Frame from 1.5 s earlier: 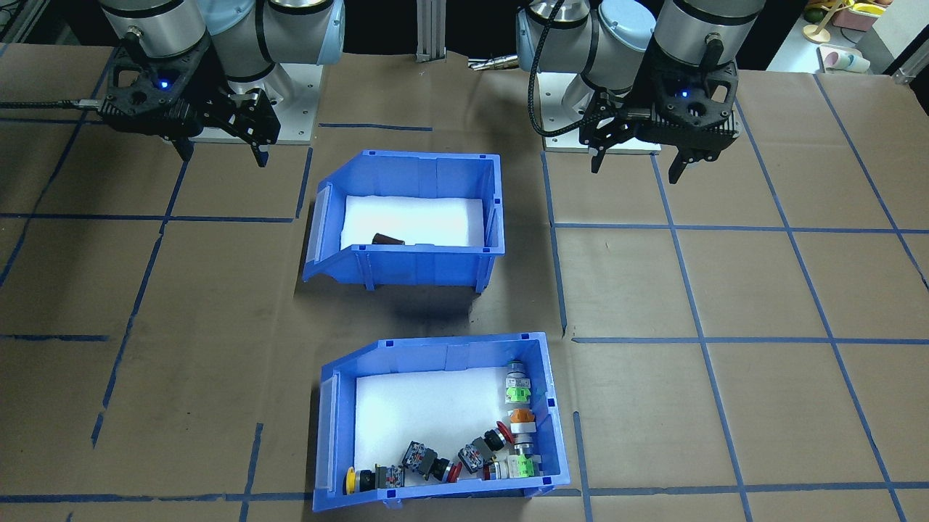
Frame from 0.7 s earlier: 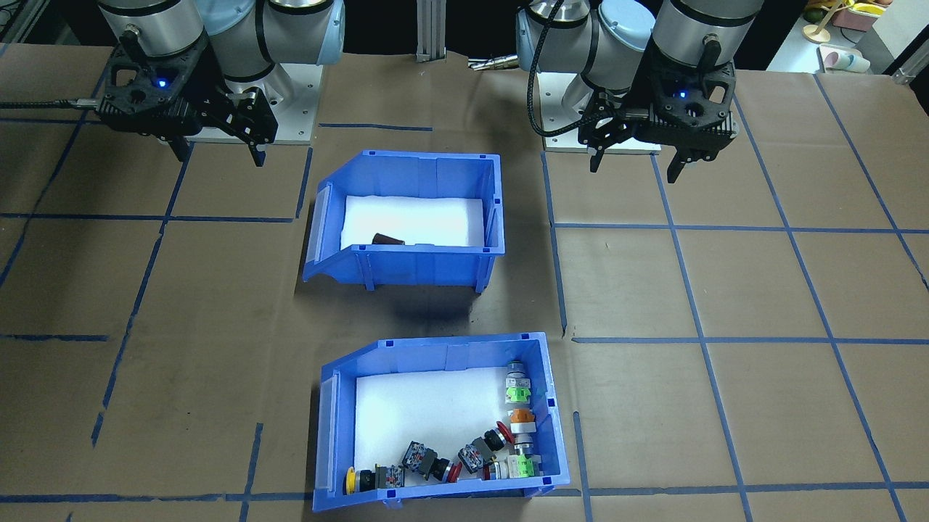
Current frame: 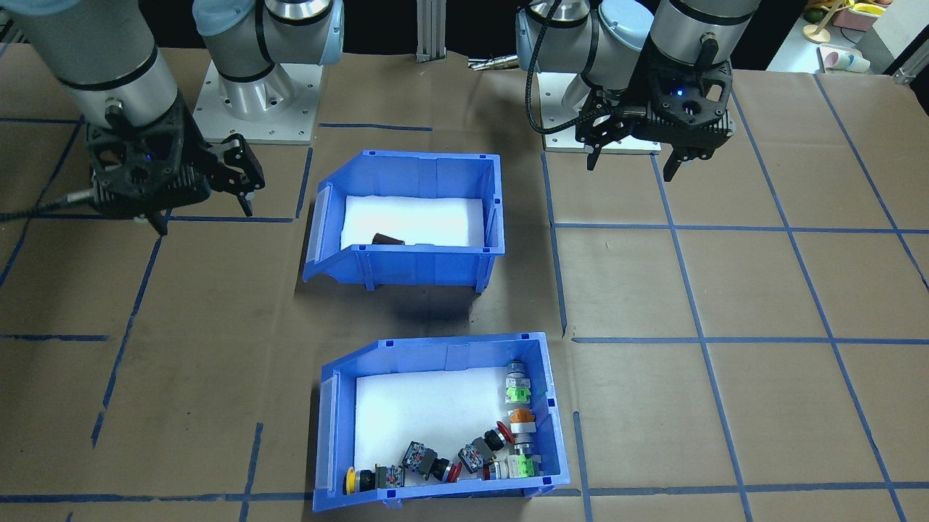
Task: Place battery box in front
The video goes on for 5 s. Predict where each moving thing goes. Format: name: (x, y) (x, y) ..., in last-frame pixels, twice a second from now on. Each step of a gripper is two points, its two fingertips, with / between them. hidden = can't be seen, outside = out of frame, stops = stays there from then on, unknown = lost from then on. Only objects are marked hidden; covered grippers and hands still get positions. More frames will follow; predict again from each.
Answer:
blue bin with black batteries: (408, 220) (408, 220) (408, 220) (408, 220) (408, 220) (408, 220) (408, 220) (409, 221) (420, 230) (431, 239) (443, 264)
blue bin with coloured push buttons: (440, 421) (440, 421) (440, 421) (440, 421) (440, 421) (440, 421) (440, 421) (432, 422) (328, 439) (223, 456) (139, 444)
left gripper: (163, 235)/(248, 215) (240, 302)/(307, 266) (316, 366)/(366, 315) (381, 372)/(411, 318) (446, 377)/(456, 321) (472, 379)/(473, 331) (467, 376)/(468, 346) (455, 375)/(455, 362) (336, 390)/(339, 378) (218, 405)/(222, 394) (120, 391)/(126, 379)
right gripper: (589, 170)/(666, 181) (558, 167)/(636, 166) (527, 164)/(604, 150) (498, 161)/(550, 141) (470, 158)/(497, 132) (455, 161)/(468, 137) (452, 169)/(460, 153) (449, 177)/(452, 169) (452, 185)/(455, 177) (455, 193)/(458, 186) (461, 216)/(464, 208)

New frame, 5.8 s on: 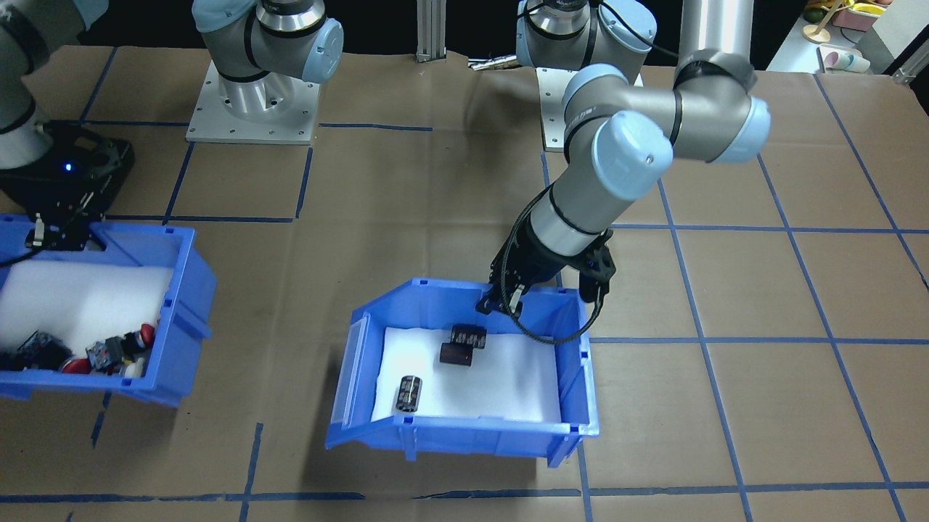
blue bin with black batteries: (466, 371) (447, 389) (428, 407) (414, 421) stops
blue bin with coloured push buttons: (81, 309) (87, 302) (93, 295) (112, 284) (174, 256) (237, 229) (287, 226) (331, 231) (376, 236) stops
left gripper: (39, 249)/(44, 241) (47, 242)/(51, 233) (55, 234)/(59, 225) (80, 223)/(84, 214) (164, 201)/(167, 193) (248, 178)/(249, 171) (303, 177)/(304, 170) (348, 183)/(349, 176) (393, 190)/(393, 182) (394, 199)/(394, 170) (324, 200)/(353, 170)
right gripper: (483, 310)/(486, 302) (467, 331)/(470, 322) (451, 352)/(454, 342) (450, 356)/(462, 344) (498, 300)/(553, 282) (547, 244)/(645, 220) (569, 208)/(671, 192) (580, 180)/(673, 177) (592, 152)/(675, 162) stops

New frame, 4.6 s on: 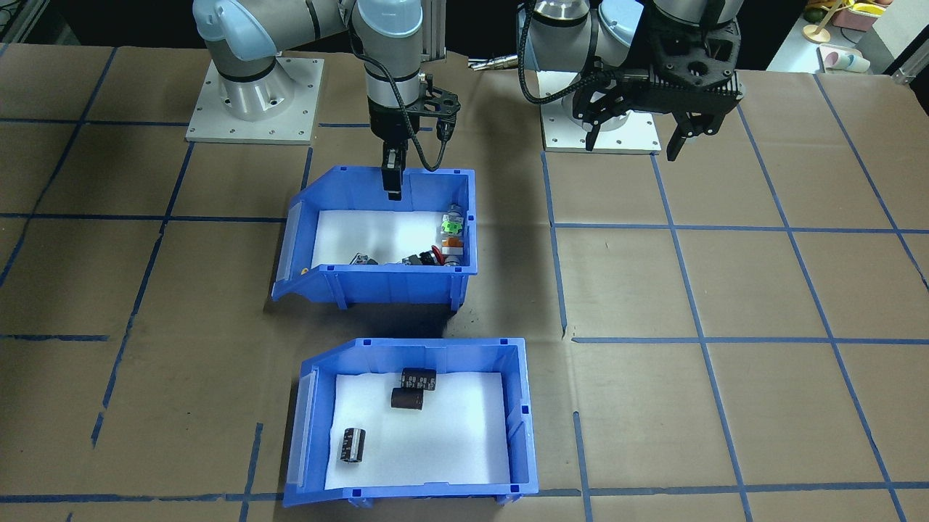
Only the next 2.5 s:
left gripper: (393, 200)/(393, 168) (312, 199)/(346, 170) (230, 199)/(299, 172) (195, 205)/(274, 195) (181, 204)/(261, 208) (179, 188)/(255, 200)

